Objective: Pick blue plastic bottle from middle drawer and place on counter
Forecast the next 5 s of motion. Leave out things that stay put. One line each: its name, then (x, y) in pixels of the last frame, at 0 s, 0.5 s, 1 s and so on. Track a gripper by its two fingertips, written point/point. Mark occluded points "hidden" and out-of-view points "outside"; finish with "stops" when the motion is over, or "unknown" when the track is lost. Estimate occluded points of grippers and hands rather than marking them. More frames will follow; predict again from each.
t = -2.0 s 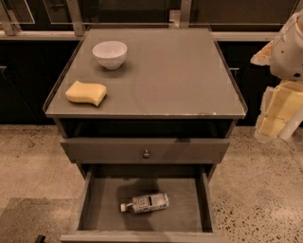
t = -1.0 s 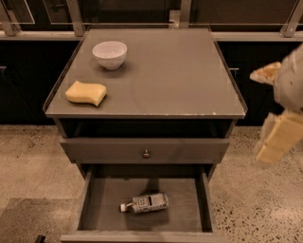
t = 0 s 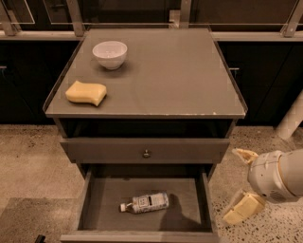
robot gripper: (233, 151)/(225, 222) (218, 172)/(208, 232) (203, 194)/(191, 241) (195, 195)/(179, 241) (193, 194)/(176, 241) (180, 185)/(164, 233) (173, 182)/(158, 229) (170, 181)/(156, 228) (164, 181)/(152, 227) (157, 180)/(145, 226) (152, 182)/(140, 226)

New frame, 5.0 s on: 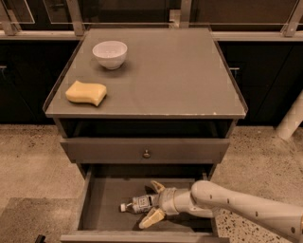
blue plastic bottle: (145, 203) (145, 203) (144, 203) (143, 205) (142, 206) (142, 206) (143, 207) (142, 209) (139, 216) (140, 210) (147, 198)
robot gripper: (152, 182)/(140, 226) (147, 181)/(138, 226) (145, 181)/(137, 225) (140, 189)/(135, 218) (137, 193)/(134, 215) (136, 195)/(133, 214) (135, 196)/(133, 215) (136, 195)/(132, 216) (132, 201)/(126, 223) (134, 194)/(127, 218) (138, 183)/(133, 206)

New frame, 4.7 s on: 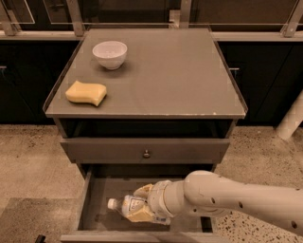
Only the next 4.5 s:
blue plastic bottle: (140, 210) (150, 192) (160, 169) (165, 149) (163, 138) (161, 127) (156, 111) (152, 91) (154, 77) (157, 69)
robot gripper: (134, 194)/(127, 218) (141, 177)/(136, 200) (148, 155)/(146, 179) (152, 135)/(153, 160) (149, 125)/(151, 149) (146, 114)/(148, 139) (141, 101)/(147, 122) (137, 82)/(145, 101) (140, 67)/(146, 86) (144, 57)/(149, 77)

